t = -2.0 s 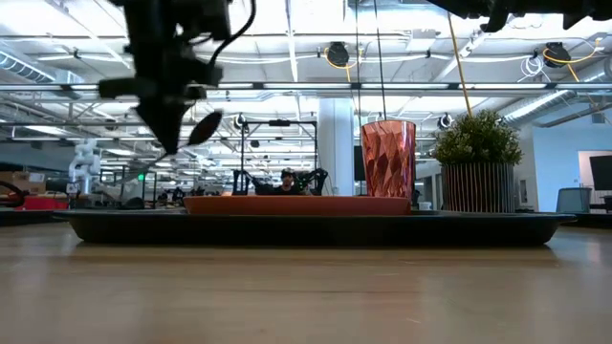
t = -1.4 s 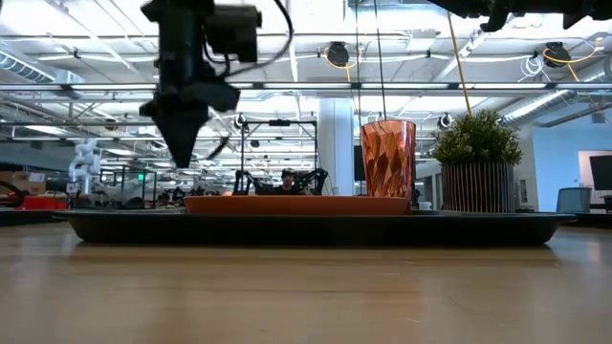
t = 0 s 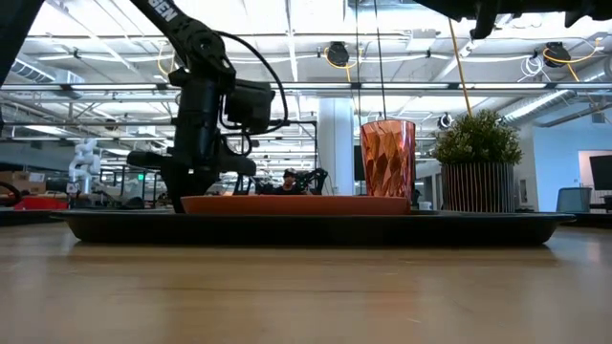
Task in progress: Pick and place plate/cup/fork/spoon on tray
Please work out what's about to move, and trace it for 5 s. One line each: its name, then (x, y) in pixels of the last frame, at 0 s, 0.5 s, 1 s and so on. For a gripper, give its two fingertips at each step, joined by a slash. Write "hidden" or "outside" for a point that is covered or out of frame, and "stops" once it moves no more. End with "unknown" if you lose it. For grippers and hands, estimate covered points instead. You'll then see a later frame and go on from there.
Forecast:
orange plate: (295, 205) (299, 205) (308, 205) (305, 205) (304, 205) (304, 205) (304, 205) (304, 205) (304, 205) (316, 205) (319, 205)
black tray: (313, 227) (320, 227) (331, 227) (328, 227) stops
robot's left gripper: (184, 226)/(186, 226) (194, 230)/(200, 230) (206, 229)/(216, 229) (197, 221)/(207, 221) (202, 200)/(213, 199) (256, 173)/(264, 171) (218, 173)/(222, 173) (171, 182)/(173, 183) (185, 203)/(188, 204) (204, 199)/(207, 200) (210, 197)/(213, 197)
robot's right gripper: outside outside outside outside outside outside (399, 6)/(399, 6) (400, 2)/(400, 2) stops

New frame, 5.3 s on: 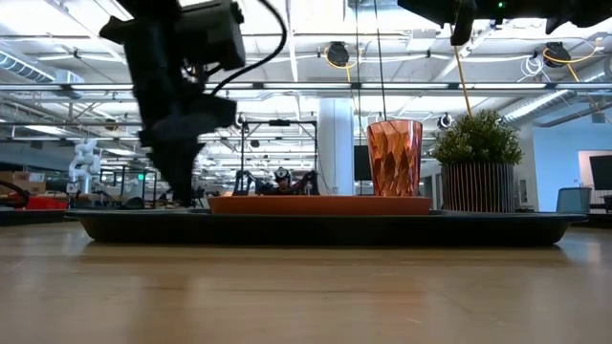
orange plate: (319, 205) (324, 190) (345, 206) (355, 206) stops
robot's left gripper: (186, 202)/(189, 204) (209, 215)/(212, 217) (239, 198)/(243, 199) (286, 170)/(291, 169) (352, 43)/(358, 38) (335, 5)/(340, 2) (275, 2)/outside (235, 0)/outside (228, 59)/(224, 54) (222, 69)/(221, 67) (222, 76)/(222, 74)
robot's right gripper: outside (400, 0)/(400, 0) outside outside outside (394, 11)/(394, 11) (348, 65)/(348, 65) (319, 74)/(319, 74) (303, 103)/(301, 103) (263, 124)/(257, 120) (212, 85)/(213, 84)

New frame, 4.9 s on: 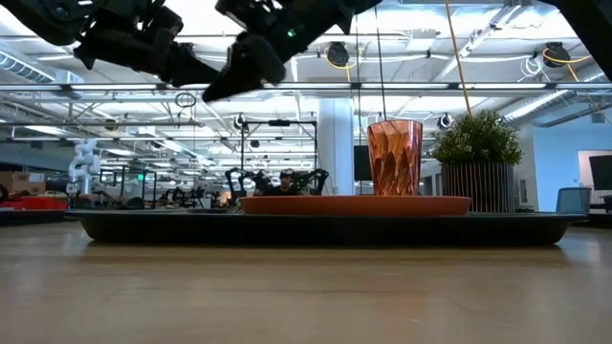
robot's left gripper: (222, 77)/(221, 75) (223, 74)/(223, 72) (223, 77)/(223, 74) (226, 120)/(224, 119) (229, 167)/(227, 165) (220, 183)/(220, 182) (232, 203)/(230, 203) (224, 220)/(222, 220) (188, 216)/(187, 216) (194, 207)/(192, 206) (191, 208)/(190, 207)
robot's right gripper: (218, 95)/(218, 93) (196, 63)/(198, 62) (209, 70)/(206, 72) (258, 159)/(255, 159) (272, 135)/(269, 136) (293, 96)/(291, 97) (302, 54)/(300, 56) (306, 79)/(304, 79) stops

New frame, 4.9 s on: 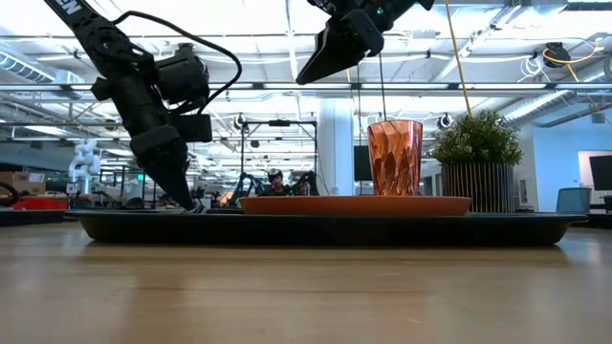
robot's left gripper: (191, 208)/(190, 207) (192, 213)/(191, 213) (206, 220)/(206, 220) (206, 221)/(206, 220) (206, 221)/(206, 220) (226, 185)/(226, 184) (219, 176)/(218, 175) (223, 195)/(220, 195) (238, 210)/(231, 214) (234, 212)/(226, 217) (257, 184)/(253, 190)
robot's right gripper: (307, 79)/(305, 79) (307, 79)/(305, 79) (307, 79)/(305, 79) (307, 79)/(305, 79) (310, 92)/(307, 91) stops

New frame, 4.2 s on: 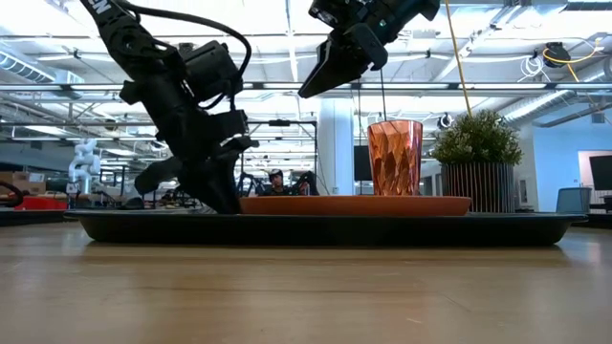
robot's left gripper: (239, 210)/(232, 215) (246, 195)/(240, 201) (250, 192)/(244, 199) (279, 160)/(275, 168) (295, 131)/(294, 138) (260, 117)/(265, 119) (217, 120)/(220, 118) (192, 136)/(195, 133) (189, 179)/(196, 177) (185, 202)/(194, 202) (192, 212)/(201, 211)
robot's right gripper: (310, 91)/(307, 91) (310, 91)/(308, 91) (311, 104)/(308, 103) (311, 81)/(309, 80) (320, 72)/(318, 73) (321, 71)/(319, 70) (294, 50)/(293, 50) (311, 96)/(311, 94) (341, 71)/(344, 70) (375, 44)/(379, 43) (395, 24)/(398, 25)

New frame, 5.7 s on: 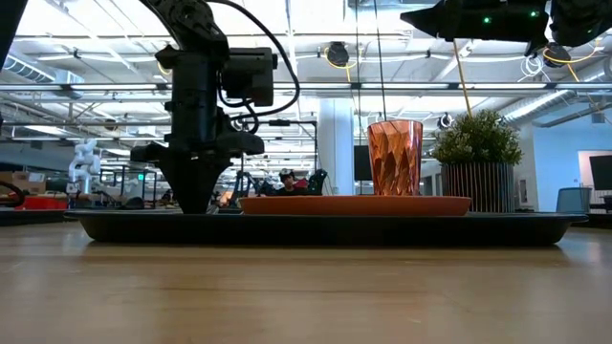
robot's left gripper: (190, 218)/(199, 218) (207, 203)/(216, 203) (190, 214)/(199, 215) (202, 217)/(211, 217) (196, 226)/(207, 225) (194, 224)/(205, 223) (196, 224)/(208, 223) (193, 225)/(207, 224) (192, 225)/(205, 224) (195, 223)/(208, 222) (201, 202)/(214, 200)

